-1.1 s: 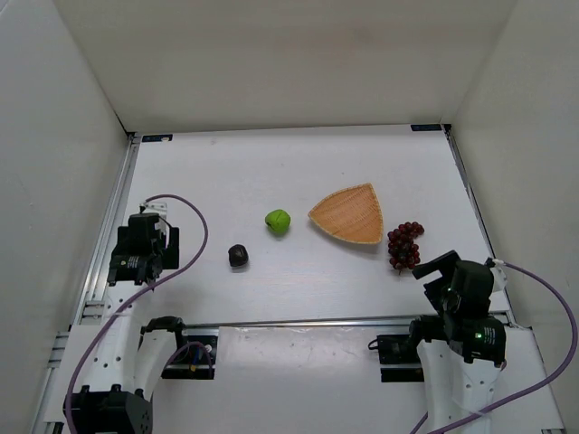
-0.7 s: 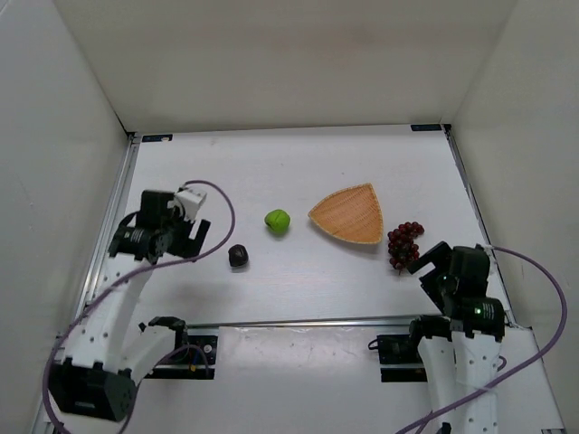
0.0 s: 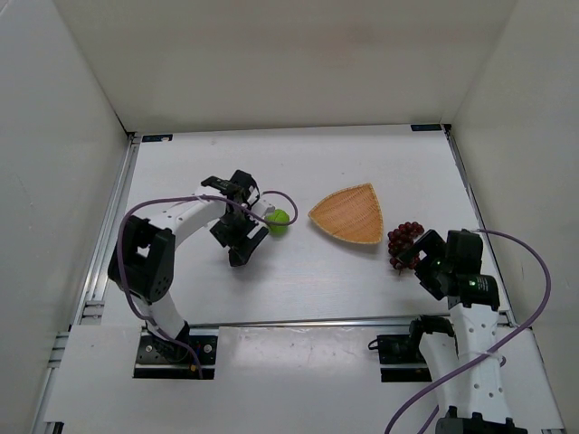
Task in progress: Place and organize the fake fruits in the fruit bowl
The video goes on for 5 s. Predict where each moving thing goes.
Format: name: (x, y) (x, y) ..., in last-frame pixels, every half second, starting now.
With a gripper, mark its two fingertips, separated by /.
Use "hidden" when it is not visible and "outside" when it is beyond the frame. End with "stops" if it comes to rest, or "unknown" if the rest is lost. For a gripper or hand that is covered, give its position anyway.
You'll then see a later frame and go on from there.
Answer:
dark round fake fruit: (238, 256) (240, 249) (320, 201) (343, 212) (349, 212) (345, 213) (343, 216) (331, 212) (331, 212) (331, 212) hidden
green fake apple: (278, 222) (278, 222) (278, 222) (278, 222) (278, 222) (278, 222) (278, 222) (277, 221) (274, 216) (302, 209) (334, 220)
bunch of red fake grapes: (404, 246) (404, 246) (404, 246) (404, 246) (408, 243) (397, 187) (374, 205) (356, 212) stops
robot's left gripper: (226, 246)/(245, 262) (231, 247)/(242, 256) (317, 192)/(326, 207) (336, 200)/(349, 218) (318, 166)/(338, 190) (222, 189)/(247, 205) (227, 194)/(251, 210) (259, 201)/(279, 219) (267, 212)/(282, 226) (303, 202)/(316, 218) (333, 213)/(342, 232)
robot's right gripper: (399, 256)/(421, 280) (399, 257)/(421, 281) (396, 250)/(421, 272) (398, 242)/(422, 264) (406, 246)/(414, 253) (406, 189)/(408, 190) (376, 202)/(378, 203) (360, 195)/(389, 208) (374, 193)/(404, 208) (382, 198)/(412, 214) (395, 205)/(425, 223)

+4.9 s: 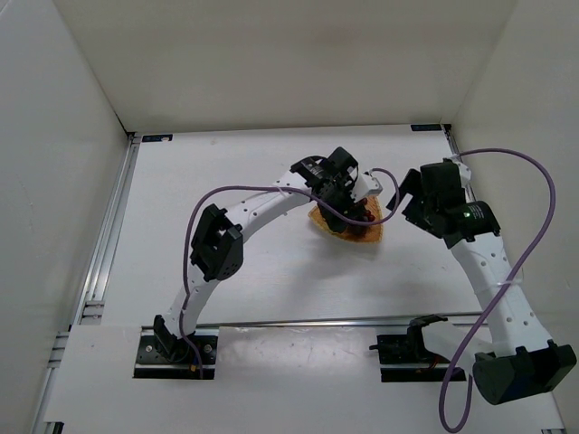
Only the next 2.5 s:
robot's left gripper: (333, 213)/(342, 231) (333, 205)/(345, 229) (338, 184)/(352, 209) (247, 136)/(273, 155) (144, 202)/(176, 202) (136, 216)/(167, 208)
robot's right gripper: (393, 204)/(423, 221) (399, 207)/(429, 225) (405, 207)/(436, 226) (400, 226)/(431, 245) (394, 235)/(421, 255) (393, 231)/(420, 250)

